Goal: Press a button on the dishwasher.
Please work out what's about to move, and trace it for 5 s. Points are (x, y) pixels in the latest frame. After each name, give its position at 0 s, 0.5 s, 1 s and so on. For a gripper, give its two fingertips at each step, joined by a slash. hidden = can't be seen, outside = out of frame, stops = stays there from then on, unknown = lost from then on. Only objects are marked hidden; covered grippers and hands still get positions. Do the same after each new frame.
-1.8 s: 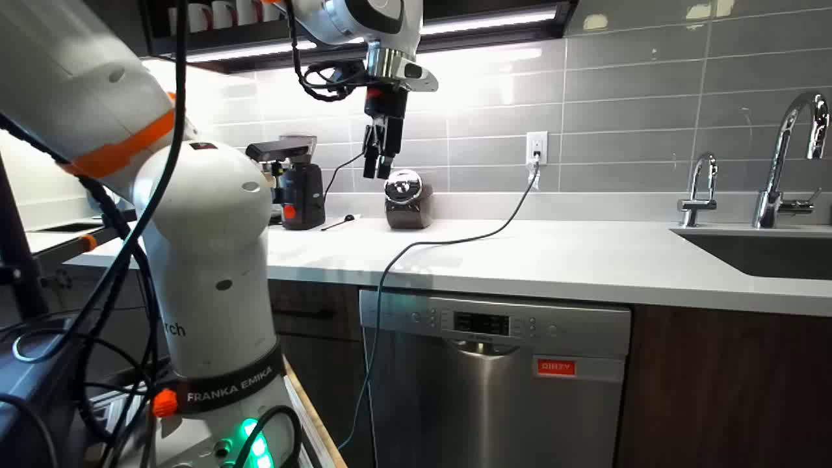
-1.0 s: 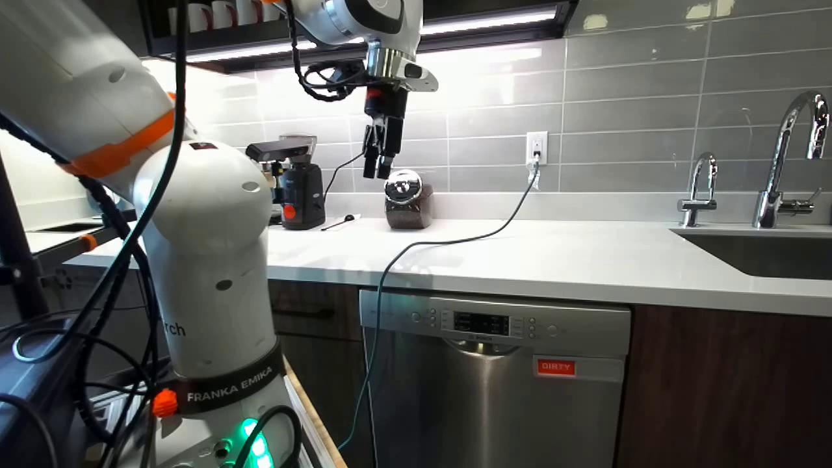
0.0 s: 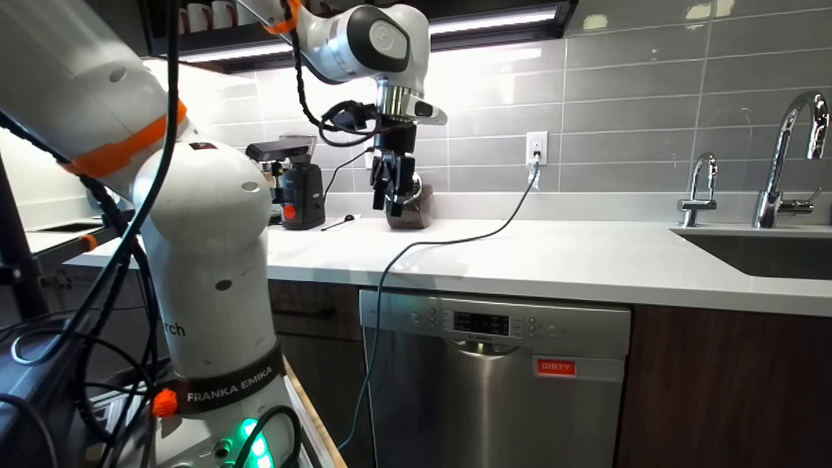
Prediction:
gripper: (395, 215)/(379, 210) (420, 236)/(389, 227) (421, 239)/(389, 230) (421, 239)/(389, 230) (424, 253)/(392, 244) (449, 266)/(414, 260) (458, 280)/(419, 274) (461, 296)/(421, 291) (461, 312)/(422, 306) (460, 318)/(422, 311) (464, 312)/(426, 307)

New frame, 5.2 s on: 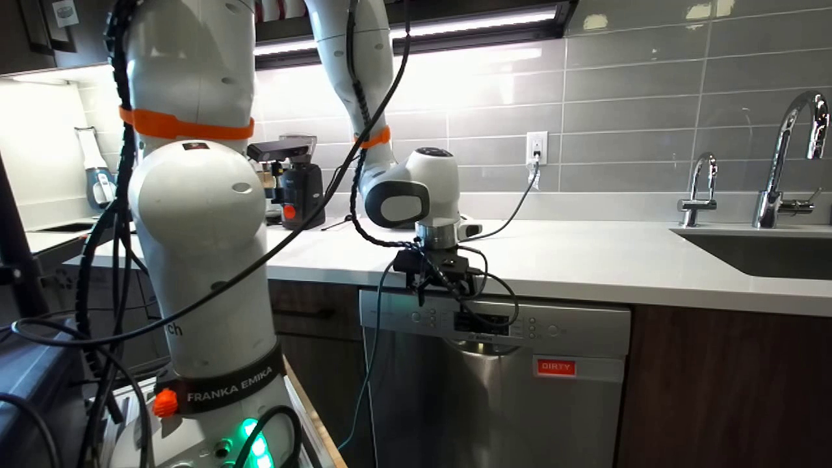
gripper: (461, 310)/(424, 305) (459, 314)/(422, 307) (456, 320)/(427, 315) (444, 323)/(437, 322) (441, 323)/(441, 323) stops

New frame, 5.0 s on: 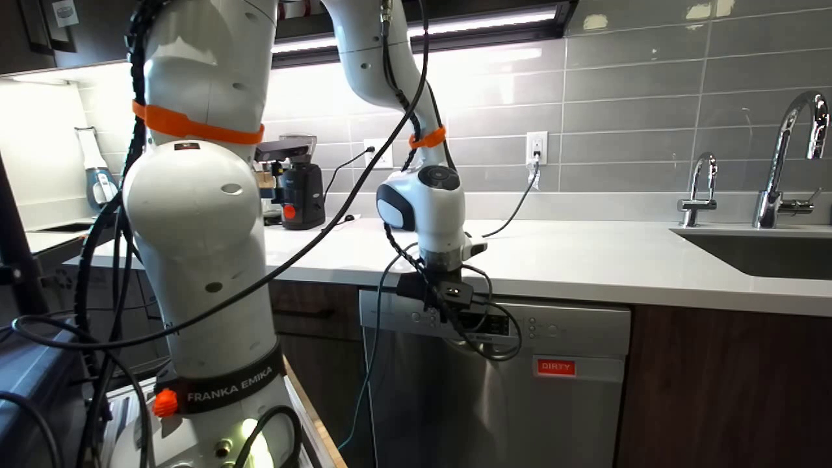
gripper: (444, 320)/(444, 320) (444, 320)/(443, 320) (443, 320)/(443, 320) (444, 320)/(443, 320) (444, 318)/(443, 318) (444, 316)/(443, 316) (444, 316)/(443, 316) (444, 316)/(443, 316) (459, 320)/(444, 319) (465, 321)/(430, 318) (460, 327)/(422, 322)

